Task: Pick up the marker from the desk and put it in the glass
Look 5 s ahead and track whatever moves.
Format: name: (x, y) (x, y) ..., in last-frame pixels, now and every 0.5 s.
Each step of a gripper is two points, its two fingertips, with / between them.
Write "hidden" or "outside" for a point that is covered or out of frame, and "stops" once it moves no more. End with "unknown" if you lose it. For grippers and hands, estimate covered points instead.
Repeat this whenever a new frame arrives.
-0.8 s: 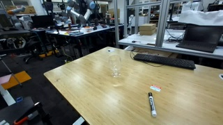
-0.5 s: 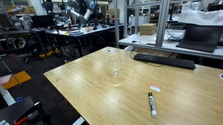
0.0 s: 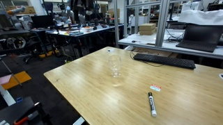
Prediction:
gripper: (89, 22)/(78, 22) (102, 31)/(86, 31) (104, 34)/(88, 33) (125, 42)/(107, 39) (145, 71)/(125, 65) (150, 87)/(130, 84) (150, 87)/(130, 85) (162, 82)/(141, 83) (167, 96)/(146, 95) (169, 94)/(150, 94) (162, 97)/(144, 96)

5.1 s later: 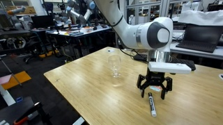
black and white marker: (152, 104) (152, 104) (155, 105) (161, 97) (161, 78) (156, 64) (148, 61) (138, 55) (125, 50) (116, 50) (115, 56)
gripper: (162, 98)/(143, 97) (159, 101)/(144, 100) (156, 102)/(151, 101) (158, 98)/(154, 98) (171, 67)/(167, 68) (150, 59)/(146, 59) (145, 55)/(142, 56) (138, 52)/(135, 52) (128, 45)/(125, 46) (116, 46)/(113, 46) (116, 50)/(113, 51)

